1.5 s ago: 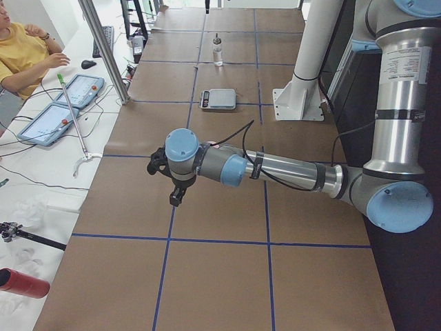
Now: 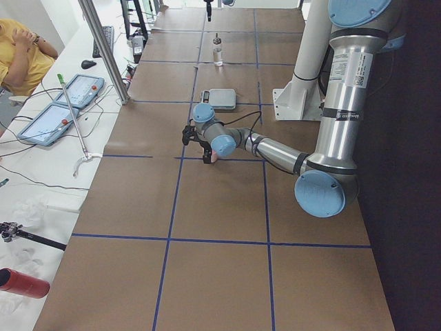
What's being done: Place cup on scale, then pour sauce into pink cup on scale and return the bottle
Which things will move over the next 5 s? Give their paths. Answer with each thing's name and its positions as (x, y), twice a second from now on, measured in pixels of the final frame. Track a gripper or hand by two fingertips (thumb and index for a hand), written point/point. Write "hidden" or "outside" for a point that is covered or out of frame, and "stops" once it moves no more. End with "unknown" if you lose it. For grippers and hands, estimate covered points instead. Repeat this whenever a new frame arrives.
pink cup: (211, 152) (211, 149) (211, 138) (212, 108) (213, 88) (212, 85) (215, 88) (217, 89) (220, 90) stops
human hand on the right: (21, 33)/(14, 32) (20, 36)/(14, 35) (20, 37)/(14, 38) (19, 36)/(13, 37) (18, 35)/(11, 36) (15, 34)/(8, 35) (16, 34)/(9, 36) (16, 34)/(10, 36) (16, 34)/(10, 36) (17, 35)/(10, 37) (21, 38)/(16, 42)
robot's left gripper: (209, 162)/(212, 147) (213, 160)/(215, 153) (207, 145)/(207, 145) (204, 112)/(204, 111) (218, 91)/(217, 90) (217, 89)/(216, 88) (218, 91)/(218, 91) (222, 92)/(222, 92) (226, 93)/(226, 92) (227, 93)/(226, 91) (226, 81)/(225, 76)

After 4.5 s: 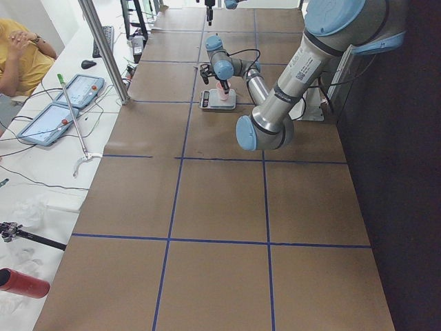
human hand on the left: (23, 34)/(30, 36) (22, 35)/(29, 36) (21, 36)/(29, 37) (22, 38)/(30, 39) (26, 42)/(34, 44) (29, 45)/(38, 48) (29, 45)/(38, 48) (29, 45)/(38, 48) (30, 45)/(39, 48) (30, 45)/(39, 48) (31, 49)/(39, 52)
human hand on the right: (17, 34)/(10, 37) (21, 37)/(16, 42) (25, 41)/(21, 47) (27, 42)/(24, 50) (28, 42)/(24, 49) (30, 43)/(23, 48) (29, 43)/(23, 47) (29, 43)/(22, 47) (28, 43)/(21, 47) (30, 44)/(24, 49) (36, 43)/(32, 48)
robot's left gripper: (227, 93)/(226, 91) (226, 82)/(225, 77) (218, 75)/(217, 65) (215, 76)/(213, 66) (213, 72)/(212, 61) (200, 72)/(200, 61) (188, 85)/(191, 73) (182, 101)/(187, 86) (182, 109)/(187, 95) (180, 111)/(186, 97) (180, 112)/(185, 98)
robot's right gripper: (211, 26)/(210, 22) (211, 26)/(209, 22) (213, 29)/(212, 28) (223, 25)/(221, 25) (235, 39)/(233, 38) (235, 51)/(234, 47) (229, 53)/(228, 47) (226, 52)/(225, 45) (225, 52)/(224, 45) (224, 53)/(223, 46) (222, 55)/(222, 48)

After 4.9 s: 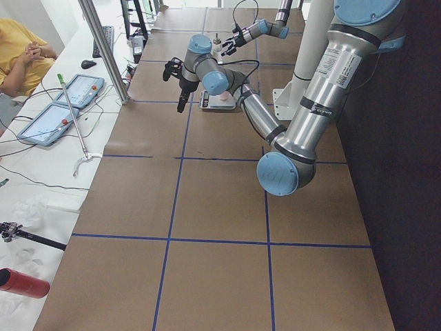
human hand on the left: (31, 46)/(39, 48) (30, 63)/(37, 66) (30, 80)/(34, 83) (31, 84)/(33, 88) (34, 84)/(33, 90) (36, 84)/(32, 91) (40, 78)/(37, 85) (46, 69)/(46, 75) (50, 62)/(53, 67) (49, 63)/(54, 68) (44, 63)/(49, 67)
human hand on the right: (32, 45)/(27, 50) (57, 33)/(56, 37) (81, 21)/(85, 23) (86, 20)/(91, 21) (84, 21)/(89, 21) (81, 22)/(87, 22) (80, 23)/(87, 22) (80, 24)/(86, 22) (80, 23)/(86, 20) (82, 20)/(85, 14) (75, 28)/(78, 23)
robot's right gripper: (222, 55)/(222, 48) (222, 56)/(221, 49) (221, 57)/(221, 50) (220, 57)/(220, 49) (219, 56)/(218, 48) (218, 57)/(217, 49) (215, 56)/(215, 50) (209, 54)/(209, 48) (207, 57)/(206, 51) (205, 61)/(204, 53) (208, 65)/(206, 56)

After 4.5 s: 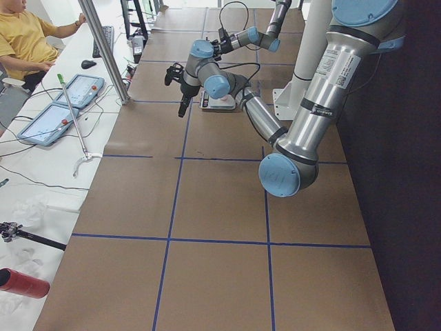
clear glass sauce bottle: (209, 52) (211, 55) (214, 58) (216, 60) (216, 61) stops
human hand on the left: (50, 63)/(54, 68) (44, 63)/(49, 67) (39, 62)/(44, 67) (34, 61)/(40, 67) (38, 64)/(44, 70) (34, 78)/(39, 83) (28, 94)/(33, 98) (27, 97)/(33, 101) outside outside outside
human hand on the right: (82, 19)/(85, 14) (75, 27)/(78, 23) (69, 35)/(72, 32) (62, 43)/(66, 41) (52, 52)/(57, 49) (60, 46)/(65, 43) (72, 37)/(78, 33) stops
robot's right gripper: (205, 60)/(204, 53) (208, 65)/(206, 56) (211, 68)/(208, 58) (212, 70)/(208, 60) (213, 70)/(209, 60) (213, 68)/(210, 60) (212, 66)/(209, 58) (211, 64)/(208, 58) (211, 63)/(208, 57) (211, 62)/(208, 56) (213, 66)/(210, 57)

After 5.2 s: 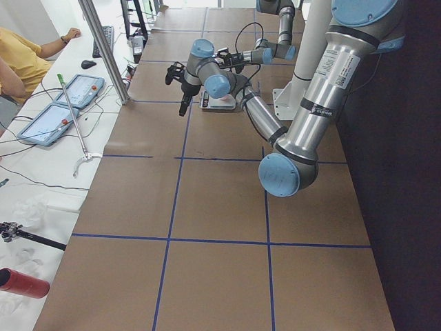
clear glass sauce bottle: (220, 61) (219, 60) (218, 59) (218, 56) (218, 51) (219, 49) (220, 46) (221, 47) (223, 49) (224, 51) (225, 52)
human hand on the right: (75, 37)/(81, 34) (67, 46)/(72, 43) (59, 55)/(63, 53) (55, 60)/(59, 58) outside outside outside outside outside outside outside
robot's left gripper: (182, 115)/(187, 102) (182, 115)/(187, 101) (182, 114)/(187, 100) (182, 113)/(187, 99) (182, 112)/(188, 98) (180, 106)/(186, 92) stops
robot's right gripper: (214, 69)/(212, 58) (217, 72)/(215, 61) (215, 71)/(214, 61) (214, 64)/(215, 58) (215, 59)/(217, 54) (215, 58)/(217, 53) (216, 52)/(218, 47) (217, 51)/(219, 45) (220, 55)/(222, 49) (222, 57)/(223, 51) (223, 58)/(224, 52)

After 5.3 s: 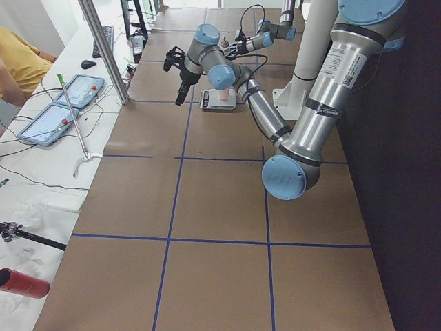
robot's left gripper: (178, 104)/(183, 90) (178, 104)/(183, 90) (178, 104)/(183, 90) (178, 105)/(183, 91) (177, 109)/(182, 94) (175, 116)/(180, 102) (175, 125)/(181, 111) (172, 142)/(181, 126) (177, 167)/(186, 150) (192, 202)/(199, 181) (195, 210)/(201, 188)
robot's right gripper: (223, 59)/(225, 52) (225, 60)/(227, 51) (230, 61)/(231, 52) (237, 59)/(238, 51) (240, 56)/(241, 47) (240, 52)/(240, 43) (235, 45)/(235, 36) (225, 32)/(225, 24) (219, 26)/(218, 19) (212, 11)/(210, 5) (212, 9)/(210, 2)

